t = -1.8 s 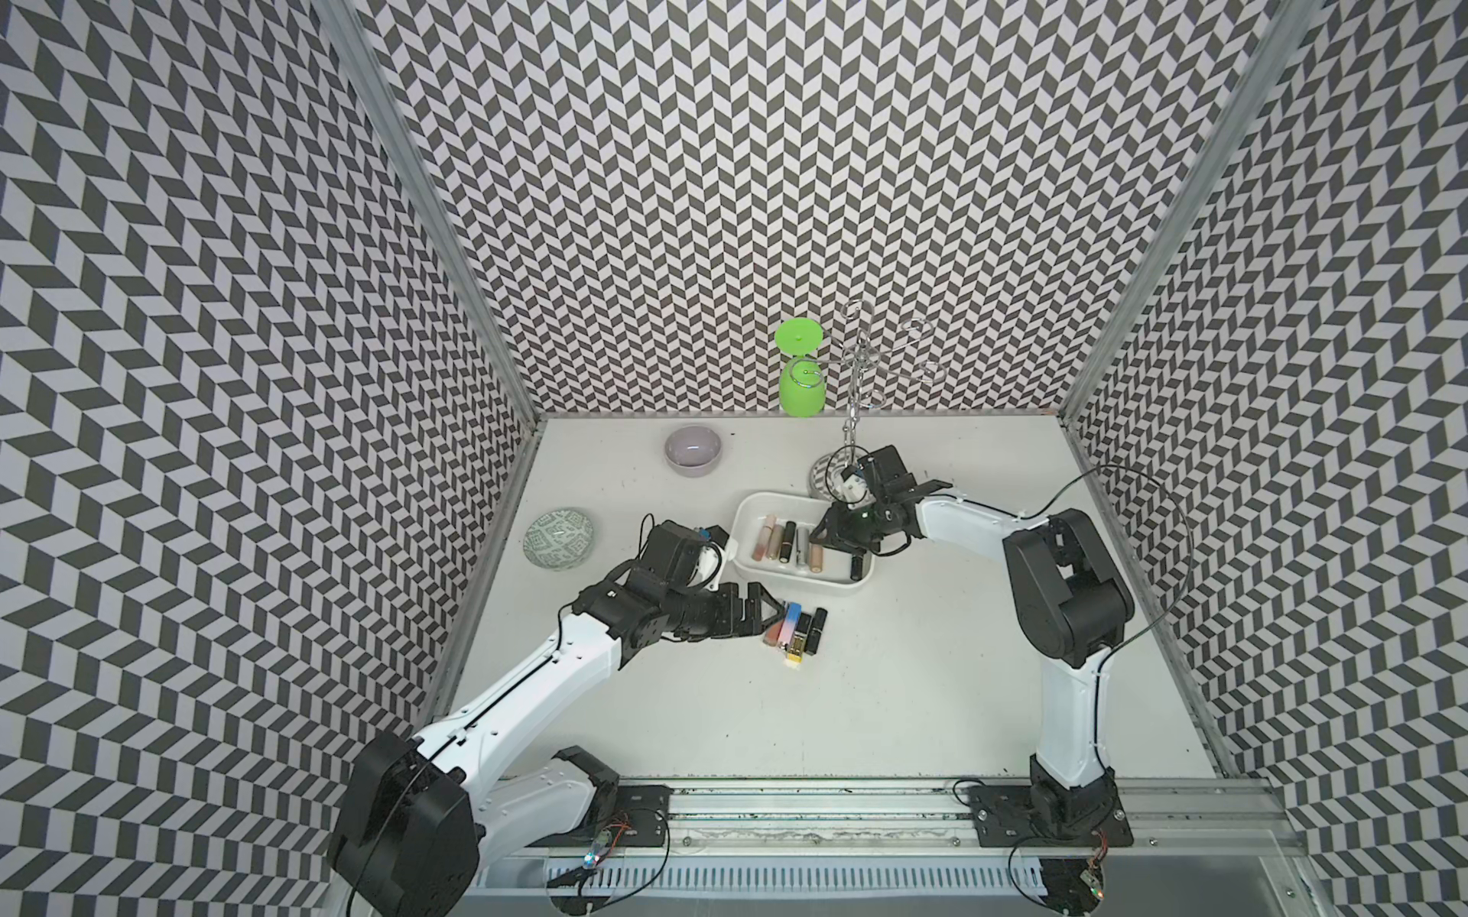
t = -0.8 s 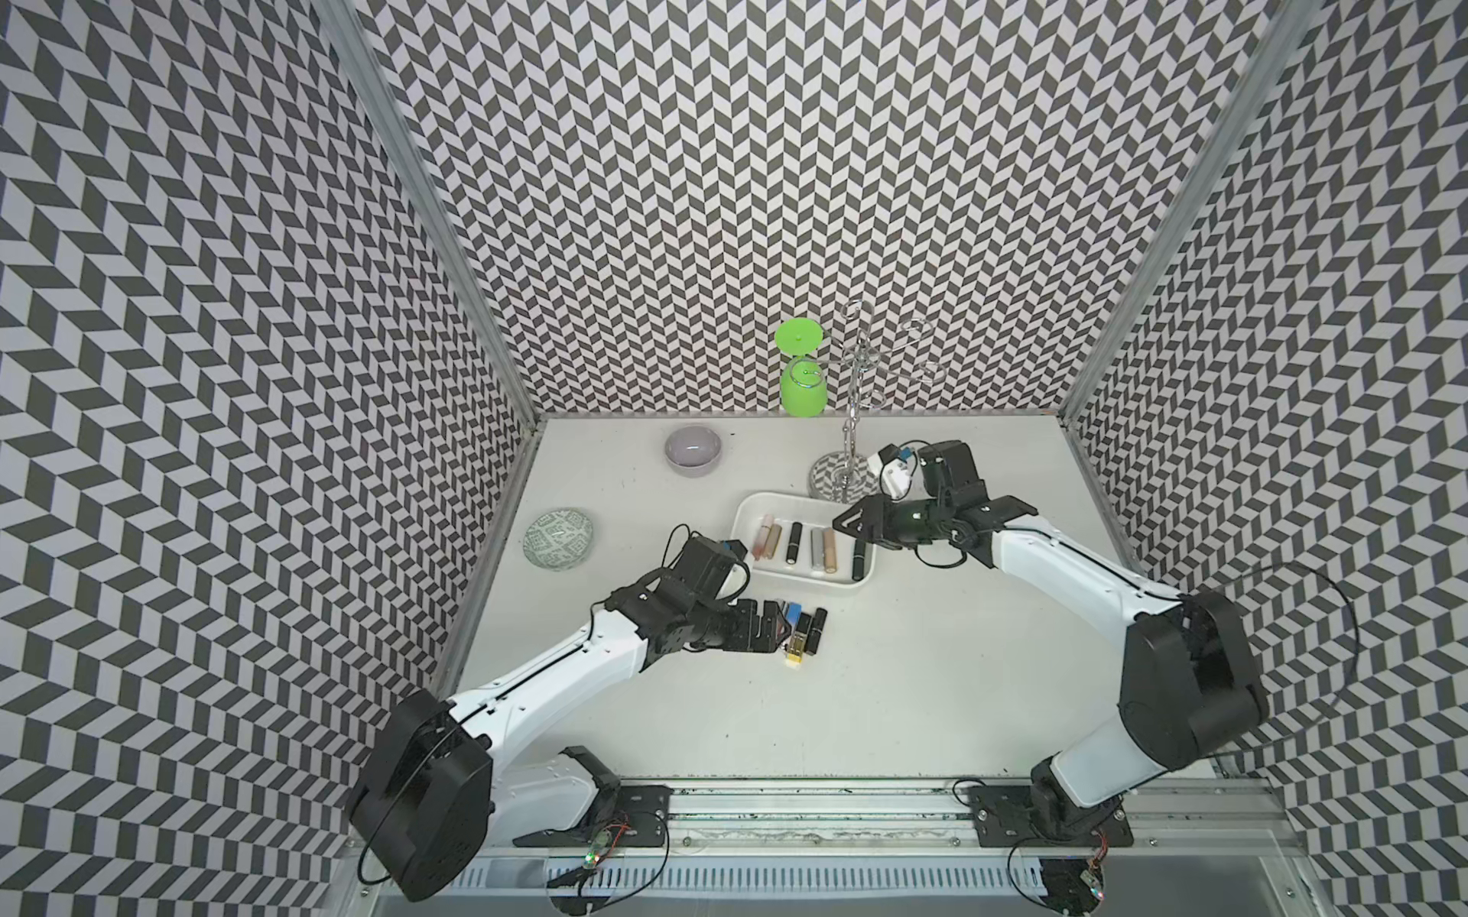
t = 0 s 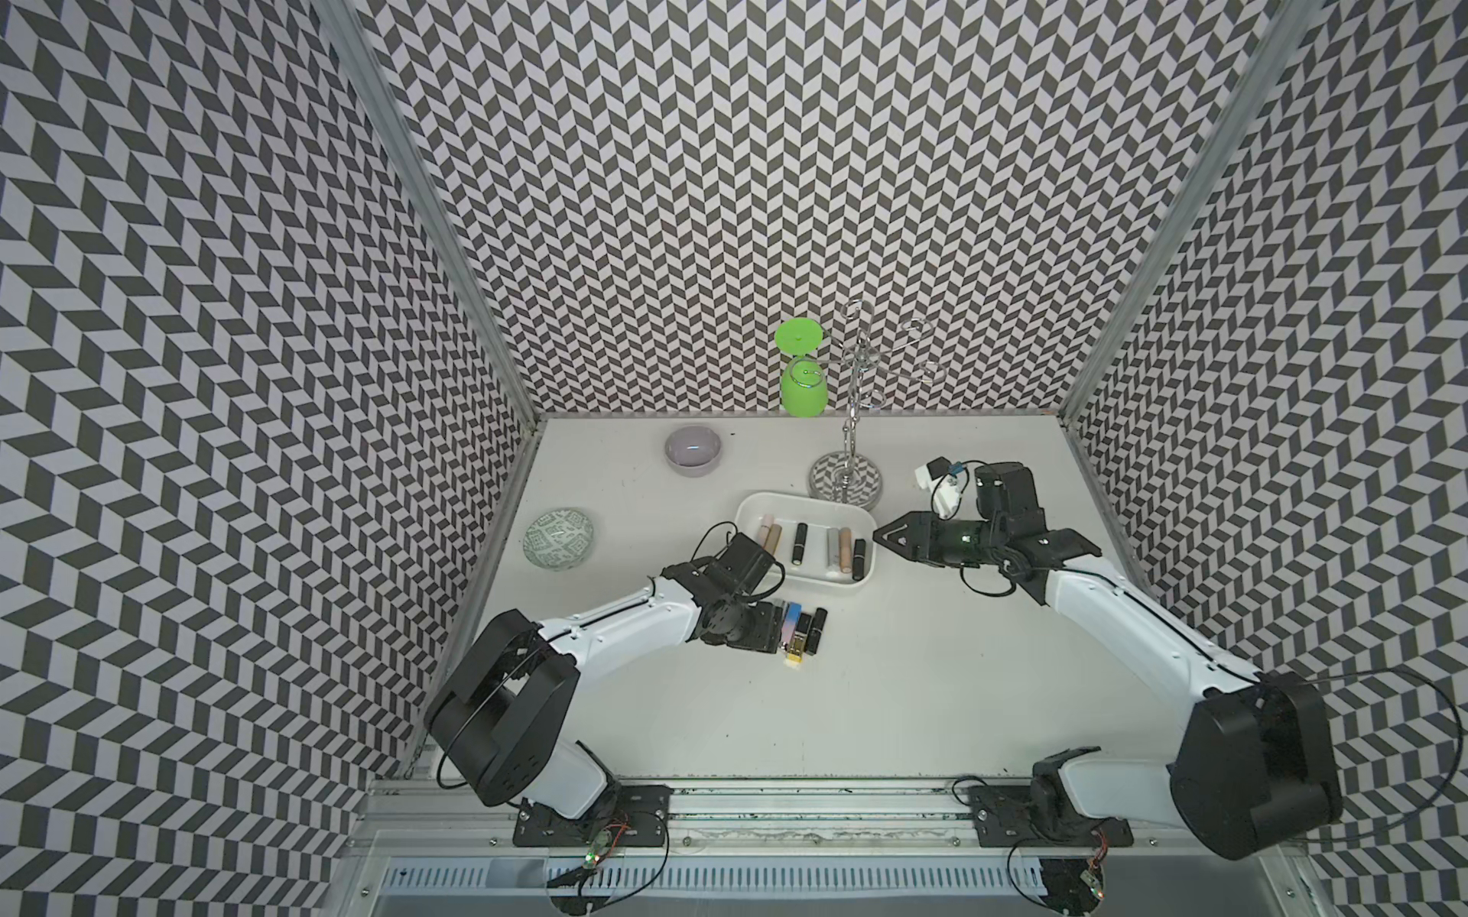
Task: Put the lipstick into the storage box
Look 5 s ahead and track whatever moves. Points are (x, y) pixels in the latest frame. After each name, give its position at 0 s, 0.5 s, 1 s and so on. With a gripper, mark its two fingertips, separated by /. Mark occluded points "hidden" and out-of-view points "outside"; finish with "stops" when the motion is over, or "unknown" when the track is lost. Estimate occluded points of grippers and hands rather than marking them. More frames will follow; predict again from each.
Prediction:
red lip gloss tube: (775, 626) (775, 626) hidden hidden hidden (771, 626) (762, 588) (768, 569) (774, 563) stops
robot's left gripper: (740, 633)/(780, 639) (737, 636)/(774, 643) (742, 631)/(777, 640) (754, 626)/(776, 633) (759, 630)/(773, 634) (760, 638)/(774, 641) (761, 594)/(773, 594) (781, 571)/(788, 571) stops
robot's right gripper: (874, 535)/(889, 540) (873, 536)/(887, 540) (874, 536)/(888, 541) (874, 537)/(888, 541) (873, 537)/(887, 542) (855, 559)/(868, 564) (823, 553)/(834, 557) (794, 544)/(798, 543) (778, 551)/(781, 549) stops

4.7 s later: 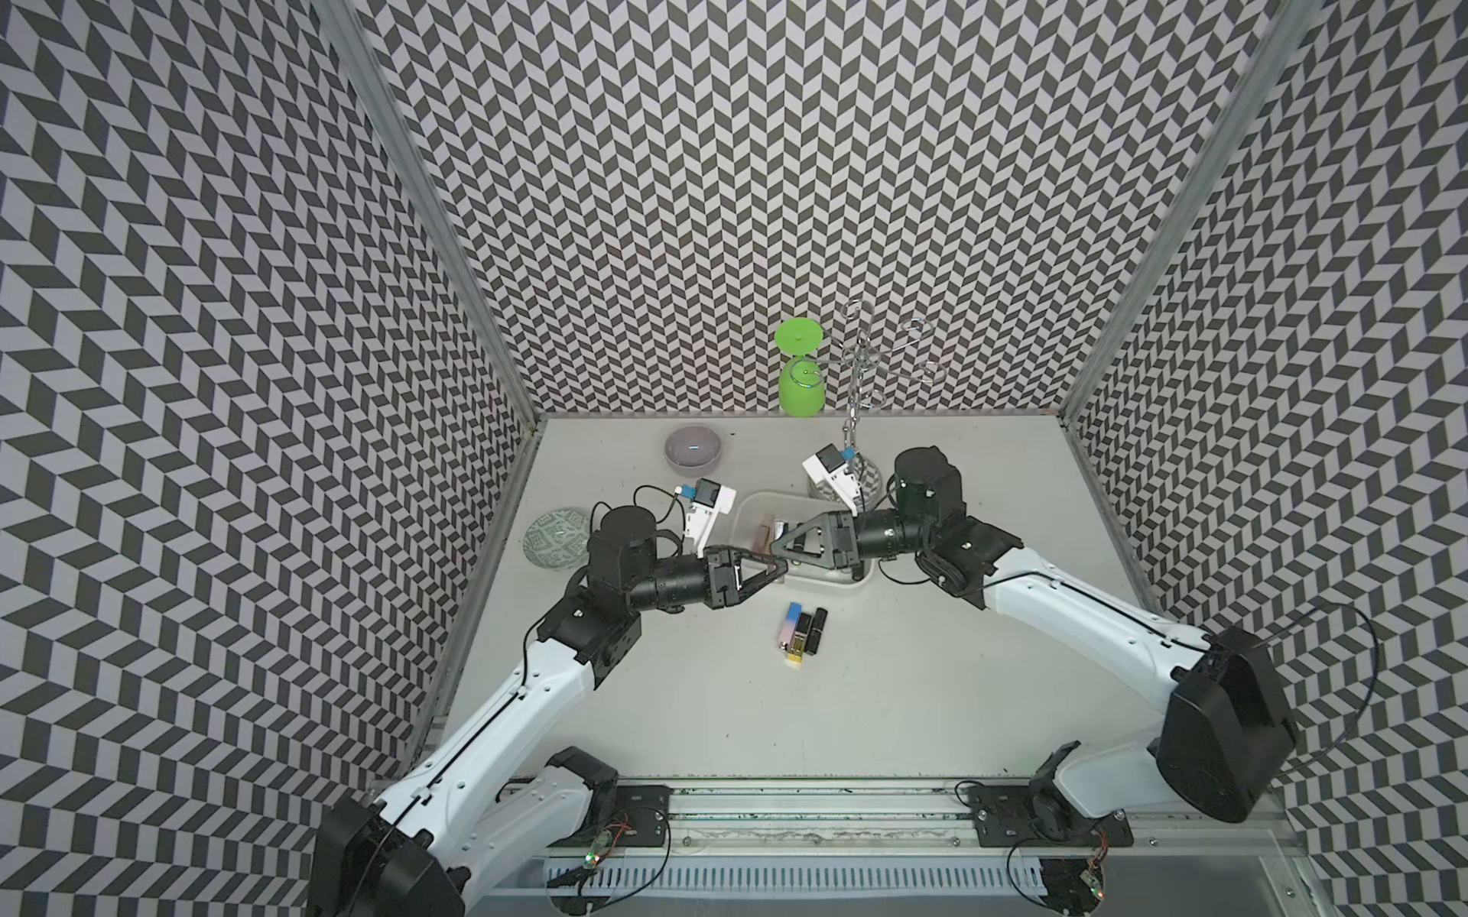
red lip gloss tube: (775, 559) (780, 552) (806, 546) (813, 550) (813, 551) (809, 551) (811, 550) stops
robot's left gripper: (780, 565)/(788, 566) (769, 566)/(794, 568) (736, 575)/(777, 576) (730, 586)/(774, 589) (731, 592)/(775, 597) (731, 597)/(775, 601) (731, 619)/(779, 625) (731, 630)/(783, 640) (743, 626)/(793, 642) stops
robot's right gripper: (770, 550)/(773, 549) (775, 534)/(779, 534) (807, 524)/(816, 527) (807, 536)/(818, 538) (808, 543)/(818, 546) (804, 541)/(820, 546) (815, 522)/(831, 527) (857, 582)/(878, 586) stops

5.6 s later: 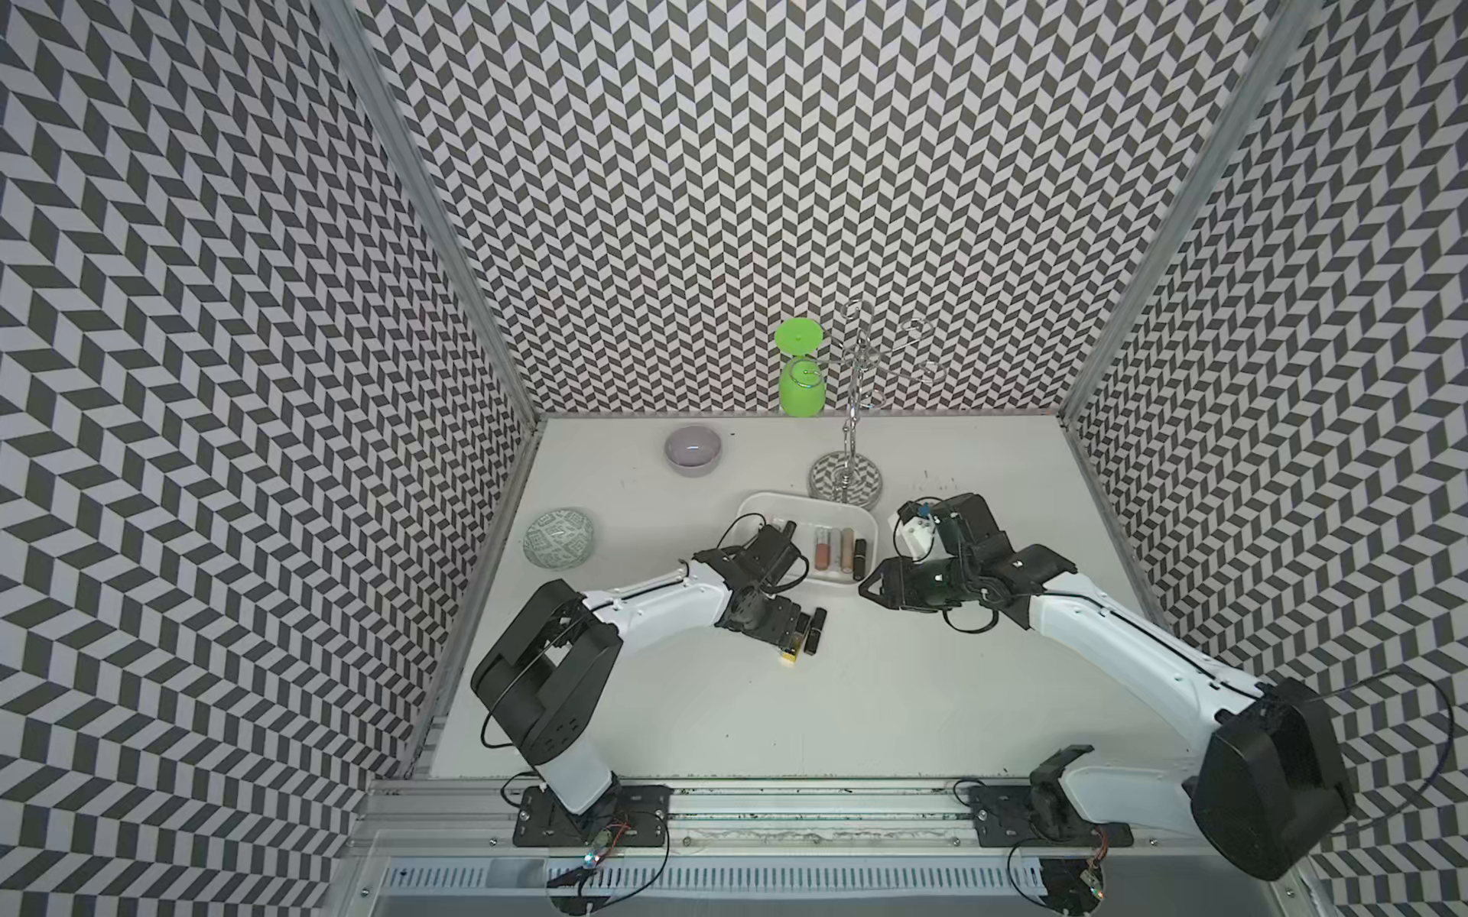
blue and pink lipstick: hidden hidden hidden hidden (748, 594) (763, 561) (779, 530) (784, 521) (803, 497) (838, 497) (841, 532)
robot's left gripper: (746, 617)/(788, 631) (751, 628)/(791, 643) (761, 625)/(787, 636) (765, 636)/(777, 641) (733, 626)/(746, 627) (761, 572)/(771, 573) (783, 548)/(790, 550) (787, 540)/(794, 543) (787, 536)/(802, 541) (782, 546)/(801, 551) (736, 560)/(772, 564)
robot's right gripper: (859, 591)/(880, 594) (859, 597)/(880, 599) (858, 596)/(879, 599) (854, 594)/(875, 597) (800, 585)/(816, 588) (770, 546)/(779, 548) (771, 531)/(775, 532) (775, 525)/(775, 525) (795, 501)/(797, 502) (830, 473)/(842, 474) (836, 536)/(849, 537)

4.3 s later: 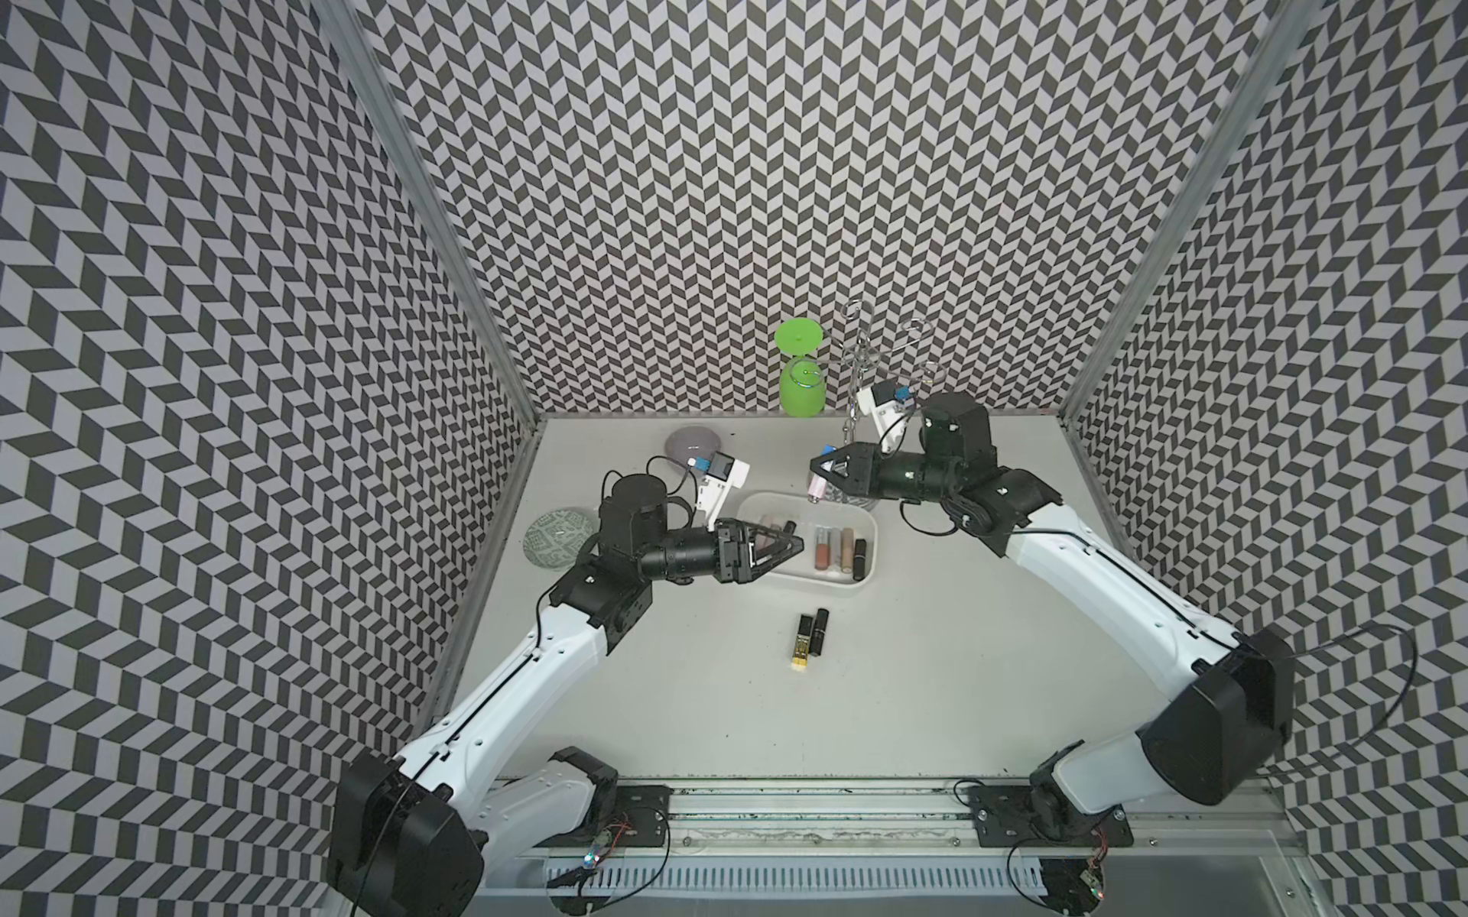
blue and pink lipstick: (821, 477) (851, 523) (826, 546) (810, 548) (800, 551) (791, 547) stops
robot's left gripper: (787, 539)/(803, 545) (754, 550)/(785, 553) (727, 564)/(765, 568) (723, 569)/(761, 573) (723, 571)/(761, 576) (723, 572)/(762, 576) (722, 577)/(760, 580) (726, 579)/(763, 581) (749, 597)/(781, 597) (771, 644)/(810, 652) (781, 644)/(818, 658)
robot's right gripper: (812, 465)/(821, 467) (846, 528)/(859, 529) (819, 535)/(831, 537) (799, 539)/(810, 544) (790, 538)/(802, 543) (787, 536)/(803, 543) (778, 540)/(793, 548) (786, 518)/(801, 526) (819, 540)/(835, 546) (874, 624)/(896, 626) (879, 630)/(901, 632)

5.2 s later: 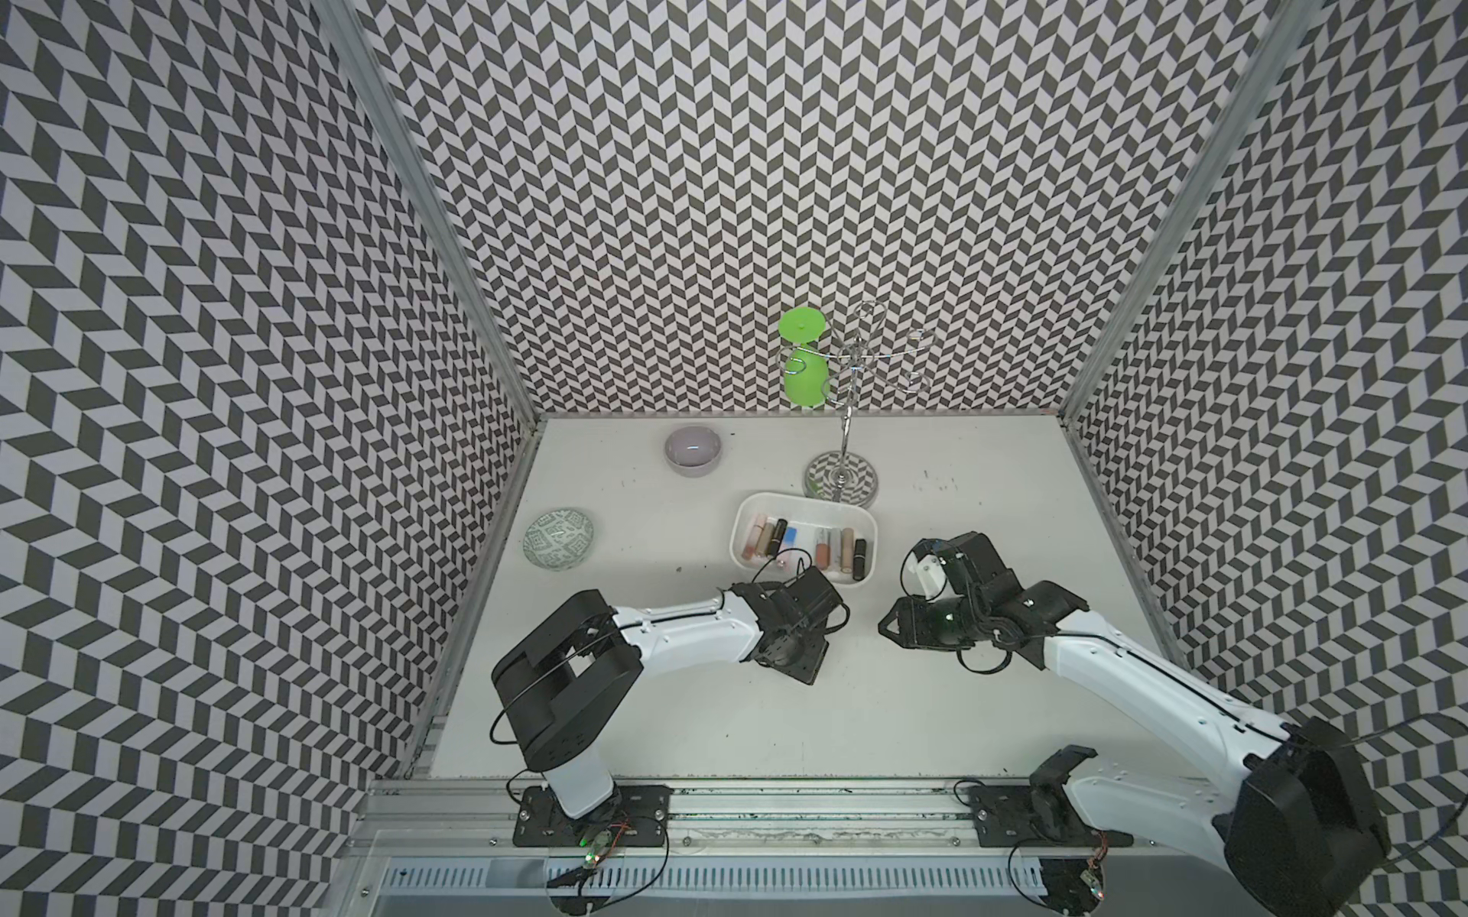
black and gold lipstick: hidden hidden hidden hidden (764, 579) (763, 534) (780, 514) (771, 502) (778, 513) (783, 520) (785, 523)
robot's left gripper: (782, 650)/(815, 665) (778, 648)/(806, 662) (786, 637)/(805, 647) (771, 647)/(784, 653) (762, 586)/(774, 587) (771, 532)/(778, 532) (784, 523)/(788, 523) (779, 510)/(783, 511) (778, 508)/(782, 507) (790, 528)/(794, 529) (791, 528)/(794, 528)
robot's right gripper: (879, 630)/(901, 632) (879, 631)/(901, 633) (879, 631)/(901, 633) (870, 628)/(892, 630) (817, 578)/(829, 583) (799, 515)/(799, 517) (792, 514)/(787, 515) (781, 500)/(777, 502) (775, 495)/(775, 499) (767, 490)/(770, 494) (775, 509)/(774, 510)

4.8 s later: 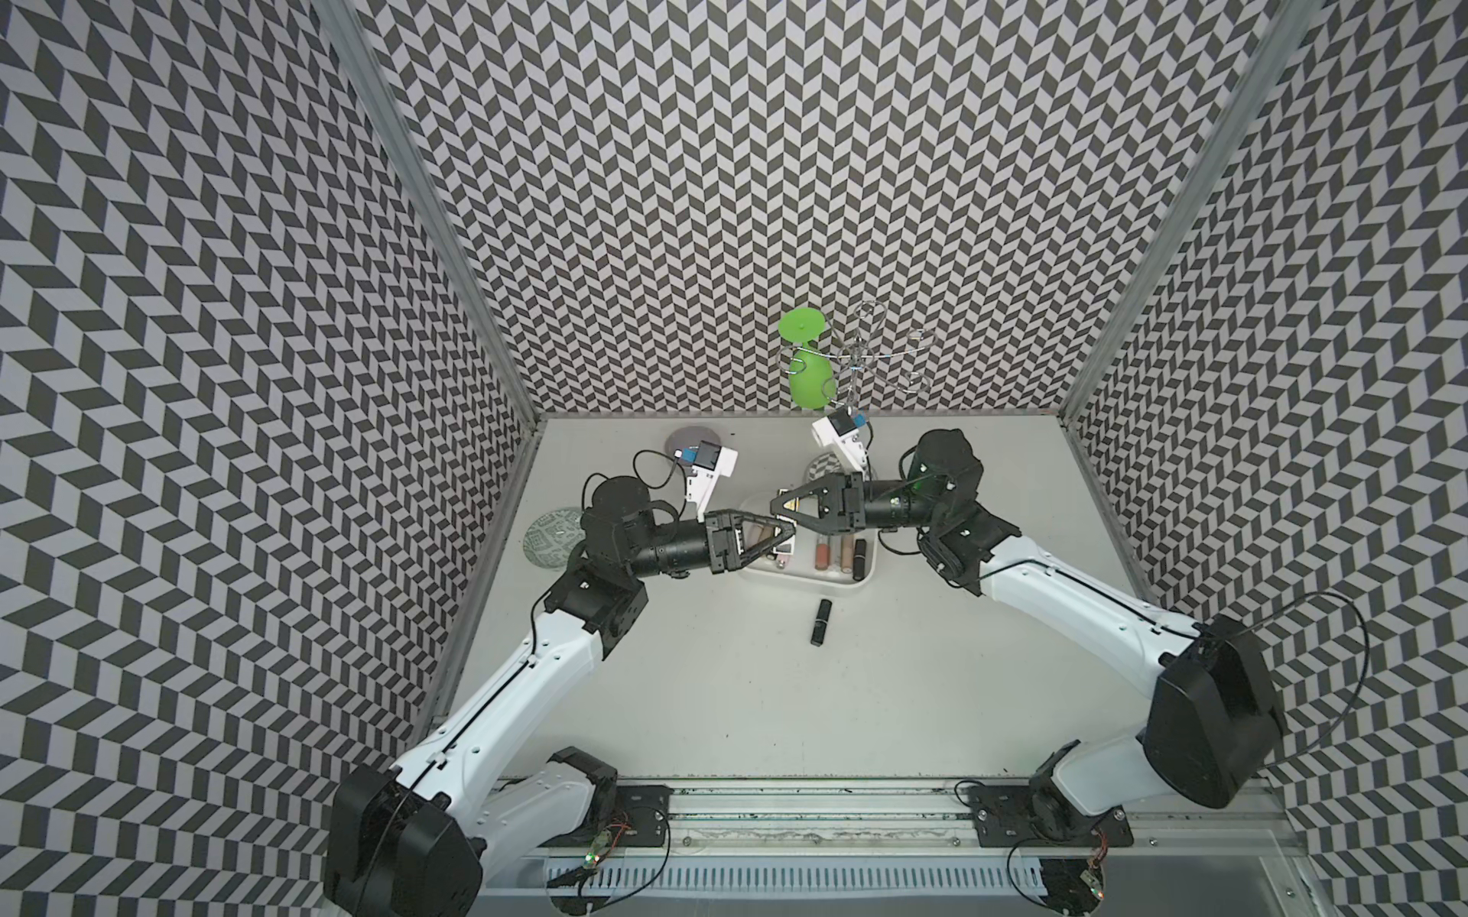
black and gold lipstick: (784, 523) (787, 523) (796, 526) (807, 533) (807, 541) stops
robot's left gripper: (791, 528)/(794, 529) (788, 525)/(795, 528) (733, 511)/(765, 513) (687, 544)/(732, 537) (682, 545)/(728, 543) (681, 553)/(727, 550) (681, 555)/(728, 552) (689, 562)/(734, 556) (695, 566)/(738, 559) (696, 578)/(737, 570) (672, 584)/(717, 585)
robot's right gripper: (771, 506)/(770, 510) (777, 506)/(775, 509) (785, 469)/(791, 471) (799, 518)/(810, 521) (800, 528)/(811, 531) (798, 530)/(809, 534) (791, 529)/(809, 535) (797, 518)/(816, 525) (815, 531)/(833, 538) (817, 590)/(849, 592) (799, 625)/(835, 625)

